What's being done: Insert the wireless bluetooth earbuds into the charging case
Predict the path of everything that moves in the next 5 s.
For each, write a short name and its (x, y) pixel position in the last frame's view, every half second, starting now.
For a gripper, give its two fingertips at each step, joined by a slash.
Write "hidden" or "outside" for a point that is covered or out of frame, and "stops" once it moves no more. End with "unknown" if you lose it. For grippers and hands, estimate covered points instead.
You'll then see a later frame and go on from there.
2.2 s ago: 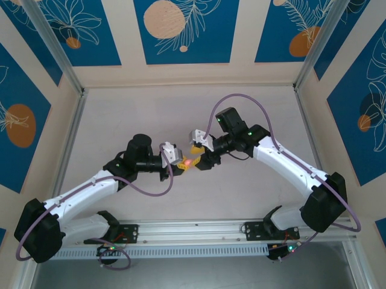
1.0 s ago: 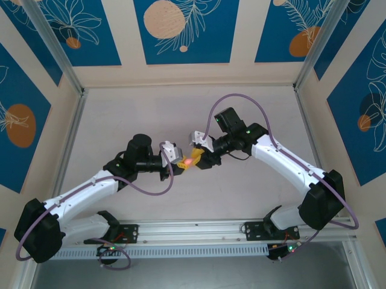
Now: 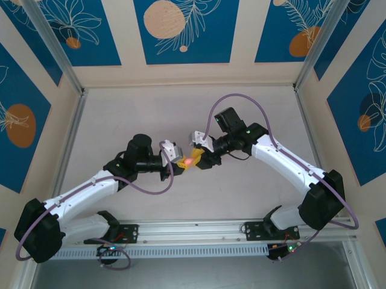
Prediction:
pink earbud charging case: (189, 162) (195, 178) (200, 193) (200, 195) (200, 196) (199, 195) (192, 191) (184, 186) (180, 184) stops
robot's left gripper: (187, 161)/(188, 165) (187, 158)/(189, 167) (188, 156)/(191, 168) (181, 151)/(188, 161) (168, 151)/(178, 158) (166, 151)/(176, 158) (167, 151)/(176, 159) (179, 158)/(183, 172) (174, 161)/(178, 174) (182, 172)/(177, 188) (183, 174)/(176, 190)
robot's right gripper: (193, 165)/(192, 158) (193, 162)/(193, 159) (196, 160)/(195, 155) (201, 173)/(206, 167) (196, 196)/(207, 193) (196, 199)/(207, 196) (198, 198)/(205, 195) (197, 175)/(200, 172) (196, 175)/(202, 170) (209, 164)/(217, 161) (213, 168)/(221, 165)

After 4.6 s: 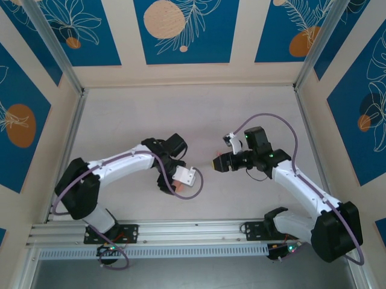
pink earbud charging case: (178, 184) (180, 184) (182, 183) (185, 182) (190, 179) (192, 178) (192, 178) (192, 179) (192, 178) (193, 171) (193, 166)
robot's left gripper: (182, 175)/(175, 191) (183, 174)/(176, 190) (183, 178)/(179, 188) (188, 177)/(185, 188) (194, 173)/(190, 185) (194, 174)/(191, 186) (195, 175)/(191, 186) (194, 175)/(190, 187) (194, 166)/(189, 186) (186, 159)/(185, 180) (184, 159)/(183, 178)
robot's right gripper: (212, 164)/(219, 161) (213, 168)/(221, 166) (216, 167)/(223, 164) (221, 166)/(230, 161) (219, 175)/(223, 160) (205, 184)/(200, 171) (197, 182)/(192, 172) (192, 182)/(190, 178) (194, 179)/(192, 176) (200, 169)/(199, 165) (196, 169)/(195, 165)

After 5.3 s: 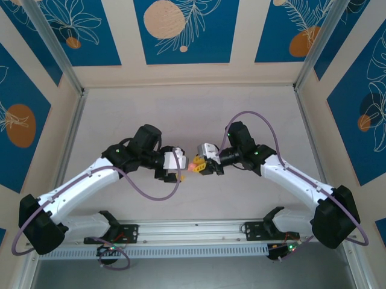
pink earbud charging case: (192, 166) (190, 166) (192, 163) (194, 161) (195, 159) (195, 157) (183, 147) (164, 141) (150, 140) (147, 141) (147, 142)
robot's left gripper: (185, 159)/(184, 176) (187, 164)/(187, 171) (190, 166)/(190, 170) (192, 159)/(193, 163) (194, 158)/(194, 162) (192, 158)/(192, 162) (181, 152)/(183, 155) (161, 141)/(163, 143) (147, 143)/(150, 145) stops
robot's right gripper: (193, 169)/(193, 165) (190, 168)/(190, 165) (196, 168)/(195, 157) (199, 169)/(198, 155) (198, 164)/(199, 152) (202, 150)/(204, 140) (202, 138)/(206, 131) (187, 151)/(196, 152) (171, 165)/(180, 169) (168, 172)/(176, 176) (167, 175)/(174, 179)

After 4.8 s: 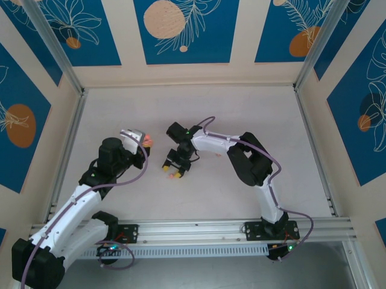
pink earbud charging case: (147, 141) (147, 142) (147, 142) (147, 142) (147, 143) (147, 143) (147, 143) (148, 143) (148, 143) (159, 146) (174, 149)
pink earbud: (171, 176) (172, 176) (179, 176) (191, 175) (198, 175) (197, 176) (197, 176) (197, 176) (197, 175) hidden hidden
robot's left gripper: (145, 144)/(148, 145) (145, 144)/(148, 146) (145, 145)/(148, 146) (145, 145)/(148, 146) (145, 146)/(148, 147) (145, 146)/(148, 147) (146, 146)/(149, 148) (146, 146)/(149, 148) (146, 146)/(149, 148) (157, 150)/(160, 152) (173, 152)/(174, 154)
robot's right gripper: (166, 172)/(174, 176) (169, 177)/(174, 180) (173, 177)/(177, 178) (191, 178)/(195, 177) (195, 177)/(202, 173) (194, 168)/(202, 168) (194, 174)/(201, 175) (194, 177)/(200, 177) (195, 177)/(199, 177) (198, 163)/(201, 163) (195, 144)/(198, 142)

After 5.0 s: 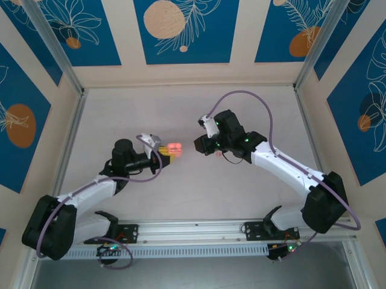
pink earbud charging case: (174, 149) (180, 148) (180, 147) (180, 147) (180, 148) (179, 146) (179, 146) (179, 145) (180, 144) (182, 142) (183, 140)
pink earbud: hidden hidden hidden hidden (178, 146) (179, 146) (179, 146) (178, 145) (179, 143) (182, 141) (182, 138)
robot's left gripper: (173, 152)/(174, 154) (179, 151)/(180, 153) (180, 150)/(181, 152) (180, 150)/(181, 153) (180, 151)/(181, 154) (180, 148)/(180, 152) (180, 149)/(181, 152) (180, 148)/(181, 151) (180, 148)/(181, 151) (182, 146)/(183, 149) (185, 141)/(186, 144)
robot's right gripper: (195, 144)/(198, 142) (183, 143)/(185, 140) (178, 148)/(180, 145) (176, 149)/(177, 146) (174, 152)/(176, 148) (178, 150)/(179, 147) (177, 151)/(179, 147) (177, 151)/(179, 146) (176, 150)/(179, 144) (181, 145)/(185, 141) (182, 139)/(186, 136)

